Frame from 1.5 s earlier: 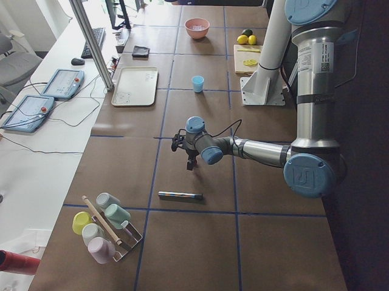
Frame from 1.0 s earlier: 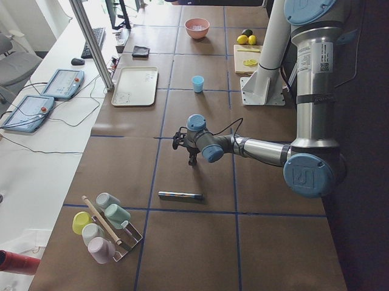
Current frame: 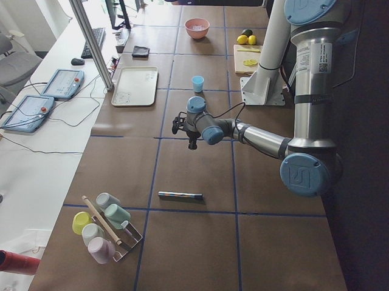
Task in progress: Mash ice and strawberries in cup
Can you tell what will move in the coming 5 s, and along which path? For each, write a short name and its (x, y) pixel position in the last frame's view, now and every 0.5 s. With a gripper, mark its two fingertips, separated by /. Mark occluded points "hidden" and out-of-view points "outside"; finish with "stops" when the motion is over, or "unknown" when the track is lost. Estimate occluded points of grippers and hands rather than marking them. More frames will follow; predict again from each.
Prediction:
robot's left gripper: (192, 149)/(193, 144) (188, 117)/(189, 113) (199, 85)/(199, 82) (203, 73)/(202, 70) (198, 74)/(198, 71) (198, 76)/(197, 70) (197, 77)/(197, 67) (190, 89)/(192, 79) (179, 118)/(185, 107) (175, 155)/(184, 139) (174, 183)/(181, 166)

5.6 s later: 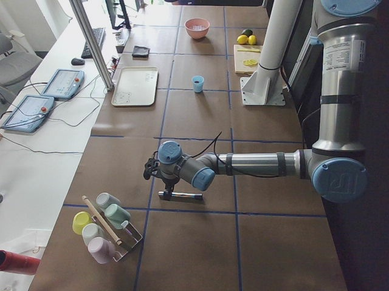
steel muddler with black tip: (181, 196) (181, 196) (181, 196) (181, 196) (181, 196) (179, 192) (171, 178) (170, 154) (174, 122) (177, 90) (181, 71)
robot's left gripper: (170, 197)/(175, 180) (167, 202)/(172, 185) (166, 203)/(171, 186) (167, 203)/(173, 187) (169, 202)/(173, 189) (169, 196)/(171, 191) (163, 182)/(165, 177) (151, 149)/(154, 145) (150, 112)/(155, 109) (167, 79)/(172, 77) (174, 50)/(179, 48)

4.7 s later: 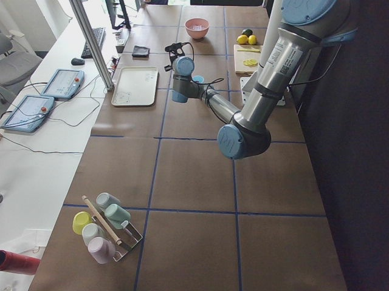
steel muddler with black tip: (179, 75) (183, 68) (188, 61) (192, 54) (196, 61) (197, 65) (196, 65) (195, 65) (191, 57) (188, 59) (185, 78)
robot's left gripper: (172, 64)/(177, 63) (175, 40)/(180, 38) (183, 31)/(188, 30) (189, 44)/(194, 43) (193, 53)/(197, 52) (194, 57)/(198, 56) (195, 61)/(199, 61) (192, 56)/(196, 55) (183, 45)/(188, 43) (182, 47)/(186, 45) (181, 62)/(185, 61)

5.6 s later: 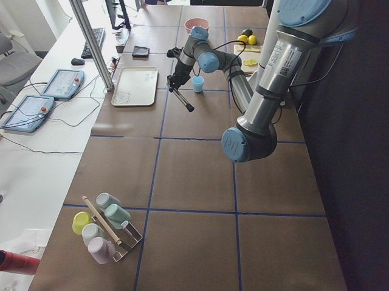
steel muddler with black tip: (182, 99) (171, 129) (172, 152) (173, 173) (176, 187) (181, 189) (183, 190) stops
robot's left gripper: (170, 92)/(174, 91) (159, 128)/(162, 125) (158, 164)/(161, 159) (164, 184)/(165, 179) (166, 193)/(166, 188) (172, 194)/(172, 188) (172, 196)/(173, 188) (170, 196)/(173, 180) (163, 201)/(168, 184) (149, 213)/(157, 193) (149, 212)/(157, 190)

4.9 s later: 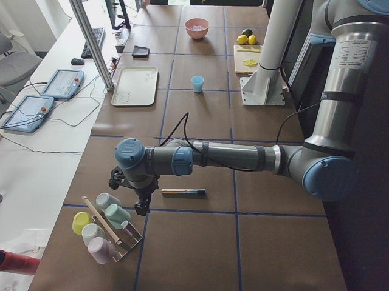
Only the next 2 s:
robot's left gripper: (149, 212)/(157, 190) (157, 219)/(166, 197) (172, 229)/(180, 207) stops

